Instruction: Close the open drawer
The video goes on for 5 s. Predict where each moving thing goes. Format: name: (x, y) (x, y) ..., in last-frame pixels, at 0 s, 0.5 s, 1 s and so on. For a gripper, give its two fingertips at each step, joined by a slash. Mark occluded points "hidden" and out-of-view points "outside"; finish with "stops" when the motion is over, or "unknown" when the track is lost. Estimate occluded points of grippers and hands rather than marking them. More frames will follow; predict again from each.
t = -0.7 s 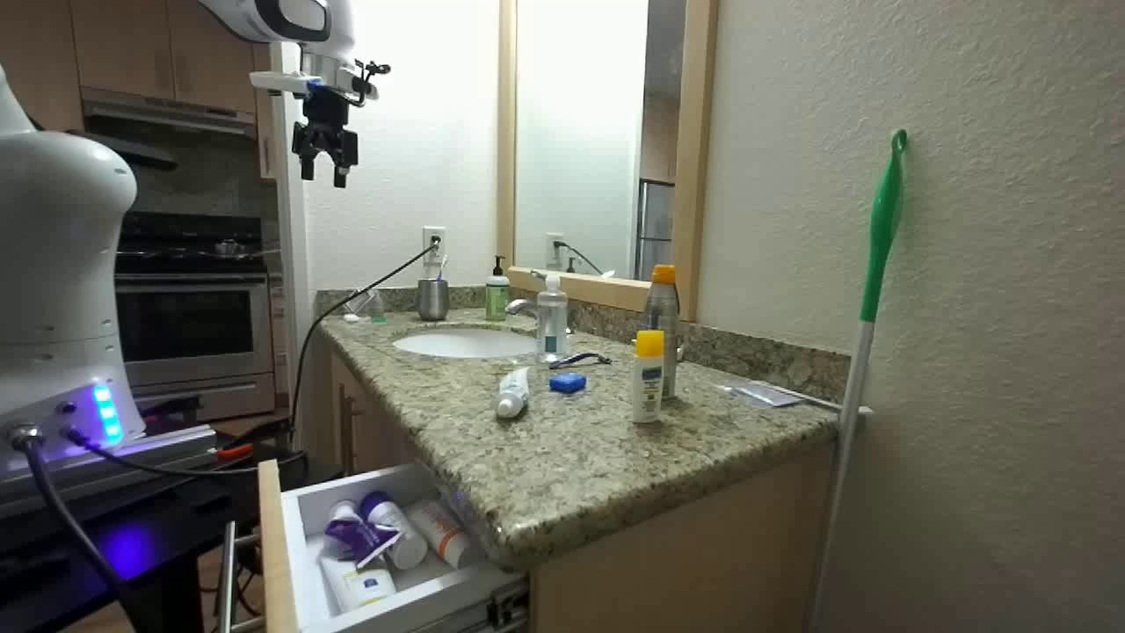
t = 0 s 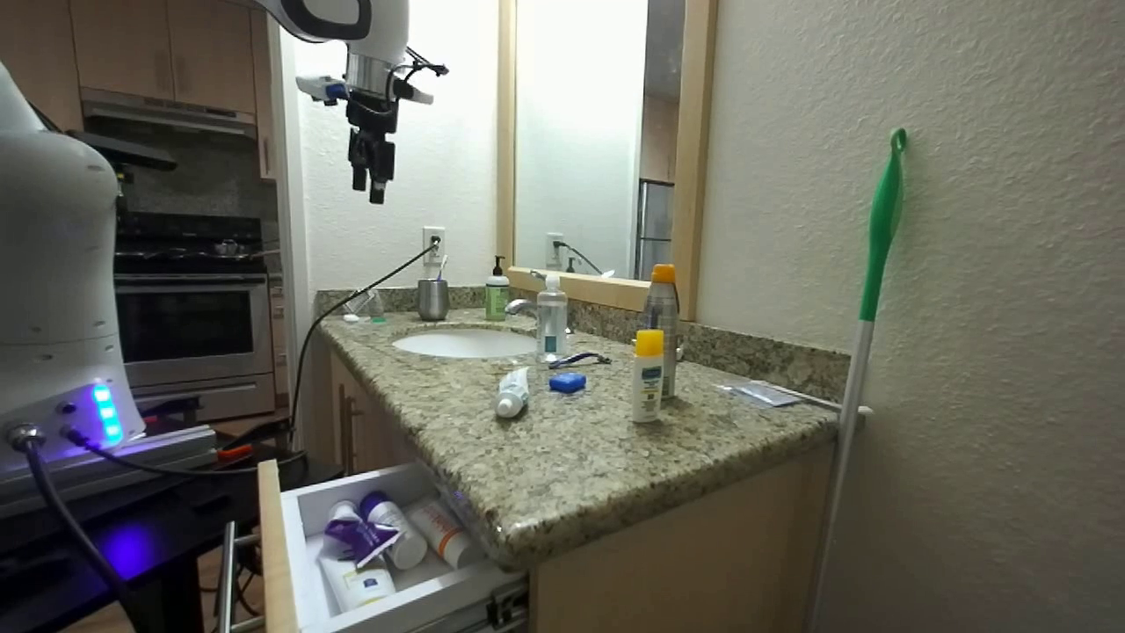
wooden drawer with white interior and metal handle: (376, 561) (376, 561) (376, 561) (376, 561) (376, 561) (376, 561) (376, 561) (376, 561) (392, 559) (412, 556) (450, 546)
black two-finger robot gripper: (376, 202)/(359, 190) (345, 260)/(345, 247) (325, 321)/(350, 304) (305, 382)/(357, 361) (193, 417)/(287, 399) (159, 445)/(265, 435) (133, 475)/(251, 466) (107, 506)/(238, 497) (134, 519)/(260, 510) (175, 529)/(291, 518) (256, 520)/(366, 505)

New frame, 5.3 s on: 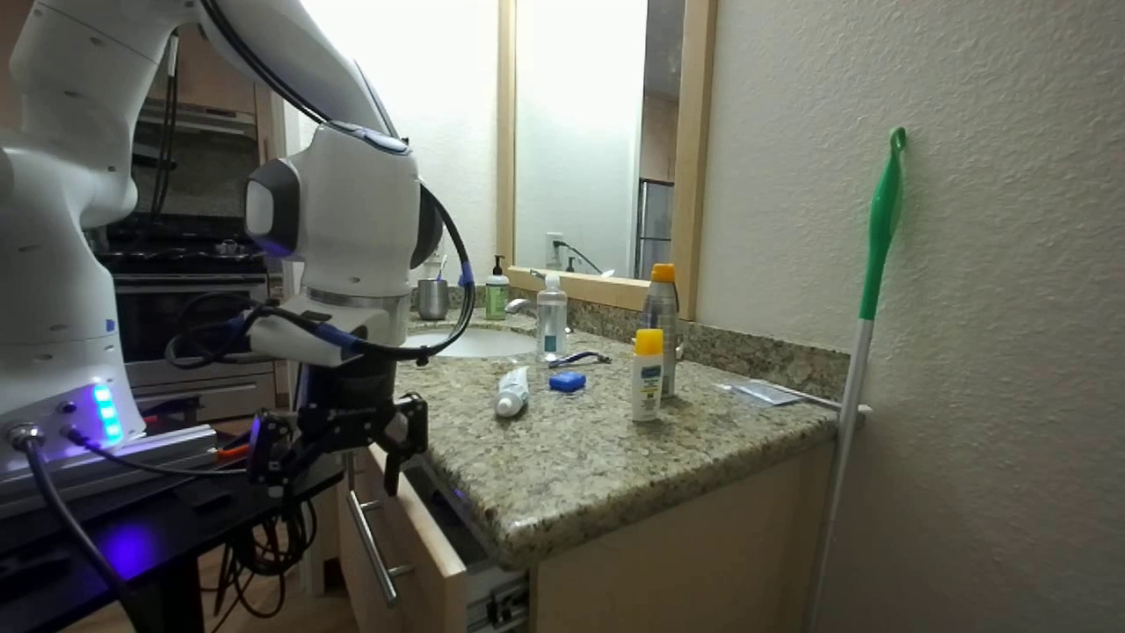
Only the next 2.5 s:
wooden drawer with white interior and metal handle: (464, 542) (464, 542) (464, 542) (473, 539) (491, 534) (503, 531)
black two-finger robot gripper: (281, 508)/(390, 494) (284, 497)/(391, 480) (198, 543)/(314, 533) (238, 552)/(347, 539) (270, 574)/(377, 558) (279, 591)/(388, 573)

